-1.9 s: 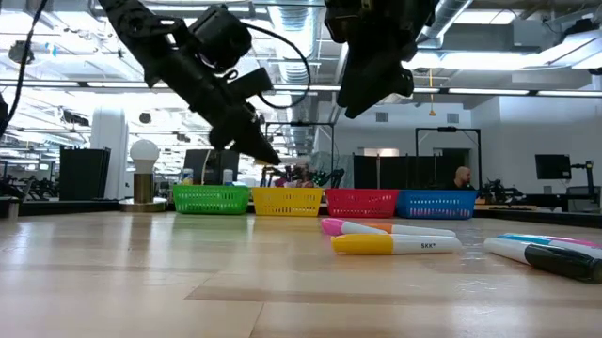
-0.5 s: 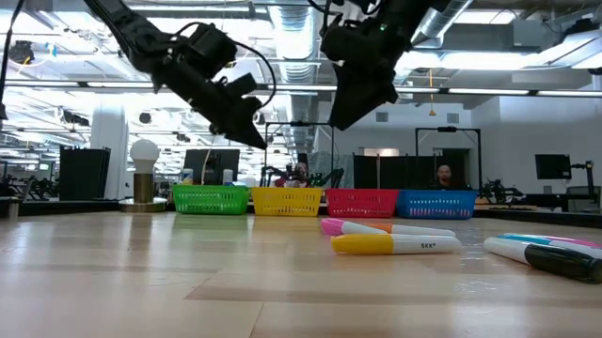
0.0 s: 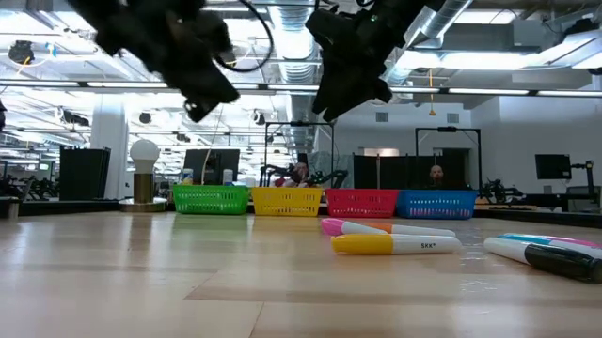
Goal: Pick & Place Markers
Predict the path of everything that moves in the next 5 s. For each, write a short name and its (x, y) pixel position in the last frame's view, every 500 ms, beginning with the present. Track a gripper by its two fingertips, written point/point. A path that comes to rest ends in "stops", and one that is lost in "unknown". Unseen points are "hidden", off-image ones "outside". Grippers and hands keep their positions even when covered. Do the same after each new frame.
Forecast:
robot's left gripper: (237, 101)/(237, 101) (200, 64)/(200, 62) (195, 47)/(194, 45) (200, 49)/(199, 47) (201, 45)/(200, 44) (201, 45)/(200, 44) (201, 53)/(201, 52) (202, 61)/(201, 60) (203, 58)/(203, 56) stops
robot's right gripper: (316, 113)/(325, 120) (340, 121)/(348, 128) (388, 111)/(395, 119) (466, 100)/(480, 113) (525, 169)/(553, 179) (495, 202)/(530, 212) (504, 228)/(535, 236) (498, 227)/(528, 236) (515, 261)/(546, 266) (531, 261)/(544, 263) (535, 260)/(542, 261)

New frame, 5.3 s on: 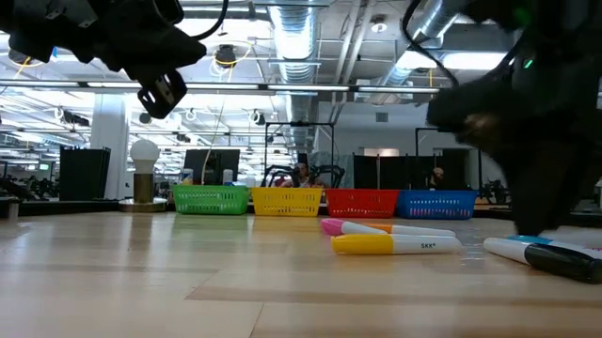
white marker with orange cap: (406, 231) (406, 231) (406, 231) (406, 231) (405, 231) (404, 231) (403, 230) (402, 229) (387, 196) (329, 103) (273, 17)
white marker with magenta cap: (583, 238) (563, 204) (444, 221) (437, 226) (431, 232) (425, 237) stops
white marker with black cap: (545, 258) (545, 258) (478, 254) (464, 253) (451, 252) (440, 251) stops
white marker with blue cap: (559, 249) (559, 249) (523, 256) (521, 256) stops
robot's left gripper: (204, 56)/(203, 54) (209, 51)/(208, 49) (214, 34)/(214, 33) (219, 39)/(218, 38) (222, 43)/(222, 42) (222, 43)/(222, 42) (222, 46)/(222, 44) (223, 54)/(223, 52) (226, 57)/(226, 56) (232, 56)/(232, 55) (238, 27)/(237, 25)
robot's right gripper: (536, 242)/(540, 243) (501, 205)/(505, 207) (379, 162)/(379, 162) (343, 149)/(343, 149) (368, 165)/(371, 168) (388, 173)/(397, 186) (393, 229)/(397, 227) (402, 251)/(407, 248) (393, 222)/(395, 222) (295, 76)/(298, 82) (264, 14)/(266, 21)

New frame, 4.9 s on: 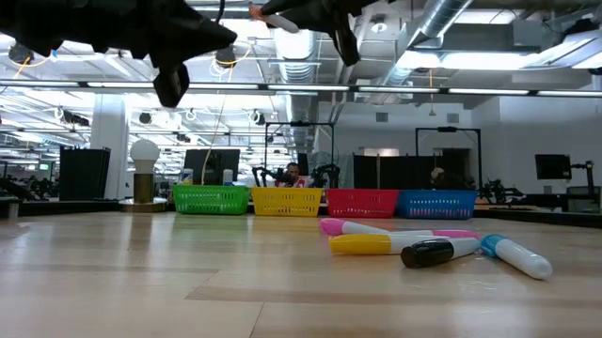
white marker with orange cap: (274, 19) (271, 11) (268, 3) (268, 3) (269, 3) (269, 2) (269, 2) (269, 1) (269, 1) (272, 12) (275, 41)
robot's left gripper: (235, 41)/(235, 39) outside (251, 17)/outside (277, 25)/outside (284, 12)/outside (284, 14)/outside (283, 5)/outside (283, 3)/outside (283, 4)/outside (283, 5)/outside (288, 47)/(287, 42)
robot's right gripper: (265, 17)/(267, 24) (260, 4)/(263, 11) outside/(260, 1) outside/(259, 3) outside outside/(259, 0) outside/(259, 0) outside outside outside (346, 45)/(355, 62)

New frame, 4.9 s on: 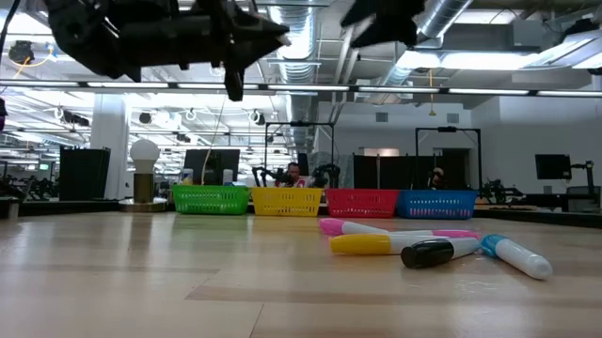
white marker with orange cap: (277, 33) (272, 70) (276, 110) (278, 163) hidden hidden hidden hidden hidden hidden hidden
robot's left gripper: (288, 37)/(288, 31) (277, 79)/(278, 75) (287, 118)/(289, 117) (278, 174)/(281, 173) (277, 175)/(281, 174) (274, 178)/(278, 178) (266, 128)/(270, 126) (248, 135)/(249, 128) (215, 83)/(214, 75) outside outside
robot's right gripper: (341, 26)/(350, 46) (353, 82)/(363, 91) (357, 93)/(368, 98) (351, 115)/(362, 118) (338, 153)/(349, 155) (323, 139)/(335, 142) (321, 138)/(336, 143) (308, 116)/(320, 129) (324, 71)/(341, 97) (323, 85)/(346, 117) (270, 19)/(286, 55)

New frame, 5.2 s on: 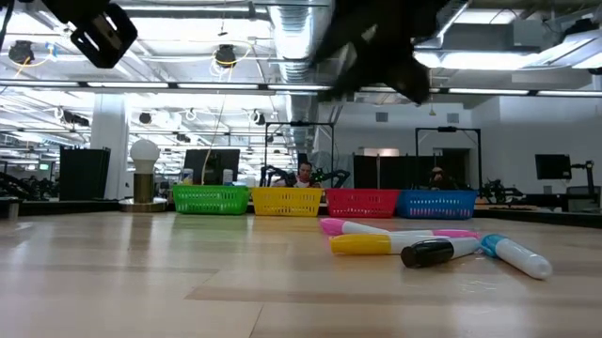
white marker with pink cap: (356, 229) (356, 229) (356, 229) (366, 230) (359, 207) (330, 151) (271, 49) (256, 21) (254, 21) (253, 23) (253, 27)
robot's left gripper: outside outside outside outside outside outside (207, 7)/outside (226, 15)/outside (240, 31)/outside (263, 52)/(263, 12) (269, 50)/(268, 13)
robot's right gripper: (302, 78)/(316, 100) (340, 138)/(355, 150) (324, 193)/(348, 202) (340, 250)/(362, 250) (351, 238)/(355, 239) (308, 158)/(312, 160) (246, 21)/(248, 26) (243, 15)/(246, 21) (244, 15)/(247, 22) (244, 19)/(247, 26) (244, 24)/(247, 31)

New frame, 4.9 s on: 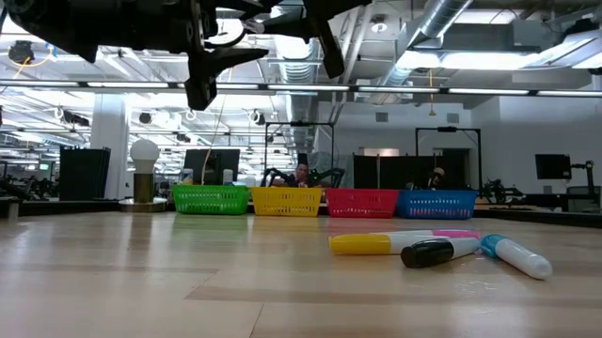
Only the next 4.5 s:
white marker with pink cap: (252, 25) (257, 34) (258, 30) (257, 29) (256, 48) (258, 72) (268, 114) (278, 155) (277, 159) (277, 161)
robot's left gripper: (269, 51)/(269, 13) (269, 37)/(269, 30) (269, 33)/(269, 27) (268, 33)/(268, 26) (268, 33)/(268, 27) (273, 91)/(274, 86) (280, 114)/(282, 112) (281, 163)/(283, 163) (277, 165)/(281, 165) (274, 168)/(282, 166)
robot's right gripper: (243, 23)/(247, 30) (244, 27)/(248, 34) (238, 21)/(244, 34) (234, 5)/(250, 41) outside/(271, 24) (344, 63)/(359, 79) (378, 140)/(389, 138) (378, 171)/(391, 166) (371, 168)/(384, 164) (371, 168)/(385, 164)

